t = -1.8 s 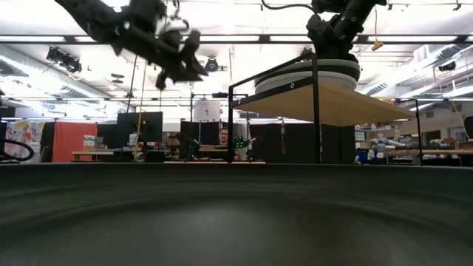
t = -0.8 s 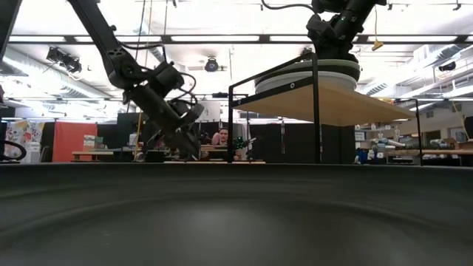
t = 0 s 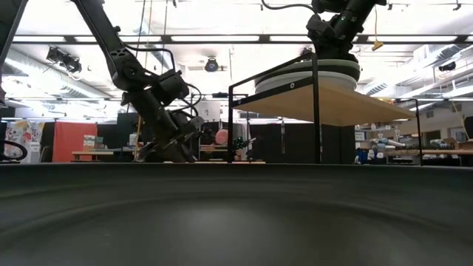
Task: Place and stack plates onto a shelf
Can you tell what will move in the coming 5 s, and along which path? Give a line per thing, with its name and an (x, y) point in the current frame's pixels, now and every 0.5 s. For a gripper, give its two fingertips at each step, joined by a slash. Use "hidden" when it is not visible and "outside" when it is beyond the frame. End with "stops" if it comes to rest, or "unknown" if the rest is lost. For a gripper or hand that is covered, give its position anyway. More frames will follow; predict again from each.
translucent blue plate: hidden hidden hidden hidden hidden hidden (214, 159) (216, 135) (219, 110) (220, 91) (220, 91)
robot's left gripper: (186, 167)/(192, 164) (184, 169)/(191, 166) (184, 171)/(191, 167) (185, 170)/(190, 168) (187, 169)/(189, 169) (187, 169)/(187, 169) (187, 158)/(187, 158) (187, 127)/(187, 127) (192, 98)/(192, 98) (195, 93)/(195, 93) (195, 93)/(195, 93)
robot's right gripper: (312, 76)/(317, 81) (312, 76)/(317, 81) (312, 76)/(317, 81) (312, 76)/(317, 81) (312, 76)/(317, 81) (312, 76)/(317, 81) (312, 76)/(317, 81) (308, 74)/(314, 79) (285, 55)/(290, 61) (266, 49)/(271, 55) (242, 71)/(248, 76)

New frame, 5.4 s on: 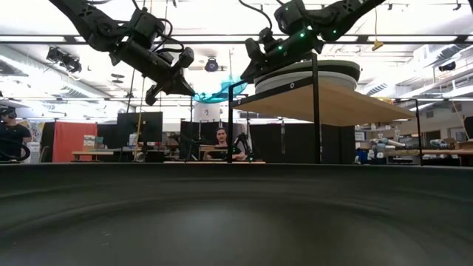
translucent blue plate: (220, 91) (223, 90) (223, 89) (231, 85) (250, 75) (269, 65) (298, 59) (339, 60) (356, 64) (364, 74) (364, 82)
robot's left gripper: (195, 93)/(195, 93) (196, 93)/(196, 93) (196, 93)/(197, 92) (196, 93)/(198, 91) (194, 95)/(199, 90) (197, 95)/(201, 90) (201, 93)/(206, 88) stops
robot's right gripper: (241, 77)/(247, 82) (243, 79)/(245, 81) (244, 80)/(244, 80) (244, 80)/(244, 80) (250, 83)/(251, 83) (274, 72)/(274, 72) (320, 50)/(320, 50) (352, 57)/(352, 57) (366, 64)/(367, 64) (378, 67)/(378, 67) (377, 80)/(377, 80)

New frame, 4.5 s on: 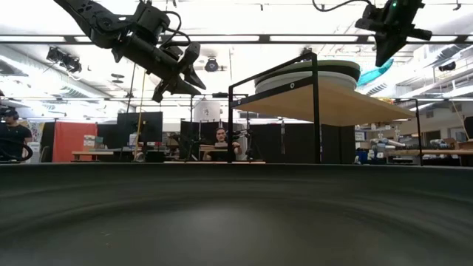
translucent blue plate: (364, 74) (364, 82) (364, 89) (364, 97) stops
robot's left gripper: (201, 93)/(206, 88) (201, 93)/(206, 88) (201, 93)/(206, 88) (201, 93)/(206, 88) (201, 93)/(206, 88) (201, 93)/(206, 88) (210, 88)/(215, 83) (221, 81)/(224, 74) (220, 59)/(222, 48) (166, 30)/(166, 7) (105, 68)/(105, 41)
robot's right gripper: (378, 67)/(378, 67) (377, 80)/(377, 80) (373, 80)/(373, 80) (371, 80)/(375, 81) stops

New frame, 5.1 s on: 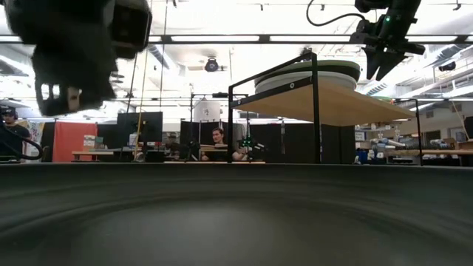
dark grey plate: (236, 216) (236, 216) (236, 216) (236, 216) (231, 186) (214, 115) (192, 60) (248, 18) (261, 12) (275, 5) (306, 37)
robot's left gripper: (103, 91)/(103, 66) (98, 152)/(99, 134) (98, 173)/(100, 154) (102, 167)/(103, 147) (83, 204)/(84, 187) (88, 198)/(88, 196) (153, 128)/(154, 126) (222, 60)/(223, 58) (233, 34)/(233, 32) (252, 20)/(252, 19) (270, 61)/(270, 60)

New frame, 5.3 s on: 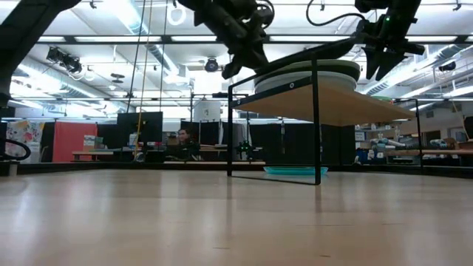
dark grey plate: (310, 53) (305, 65) (305, 66) (304, 69) (304, 69) (304, 69) (304, 69) (304, 69) (304, 69) hidden hidden
red and black power drill: hidden hidden hidden hidden hidden hidden hidden hidden (124, 28) (148, 82) (197, 134)
robot's left gripper: (269, 72)/(270, 71) (265, 78)/(266, 76) (267, 77)/(270, 73) (268, 77)/(275, 68) (260, 82)/(267, 73) (247, 88)/(254, 81) (242, 91)/(249, 85) (242, 118)/(250, 113) (245, 144)/(253, 139) (252, 158)/(259, 153) (263, 161)/(270, 156)

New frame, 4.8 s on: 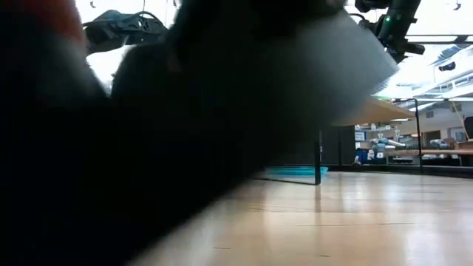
red and black power drill: (163, 115) (208, 144) (198, 144) (206, 142) (225, 137) (266, 126) (218, 75) (174, 35) (124, 28) (81, 25) (81, 24)
robot's left gripper: (259, 158)/(267, 153) (262, 161)/(270, 155) (262, 162)/(269, 156) (262, 162)/(270, 156) (270, 157)/(277, 149) (272, 154)/(279, 146) (272, 151)/(278, 143) (258, 140)/(264, 132) (249, 134)/(255, 127) (234, 136)/(240, 130) (234, 136)/(240, 130)
robot's right gripper: (369, 80)/(377, 81) (369, 80)/(377, 81) (368, 80)/(377, 81) (368, 80)/(377, 81) (368, 80)/(377, 81) (368, 80)/(377, 81) (369, 80)/(377, 81) (374, 65)/(383, 67) (371, 46)/(379, 51) (358, 44)/(364, 52) (344, 17)/(348, 28)

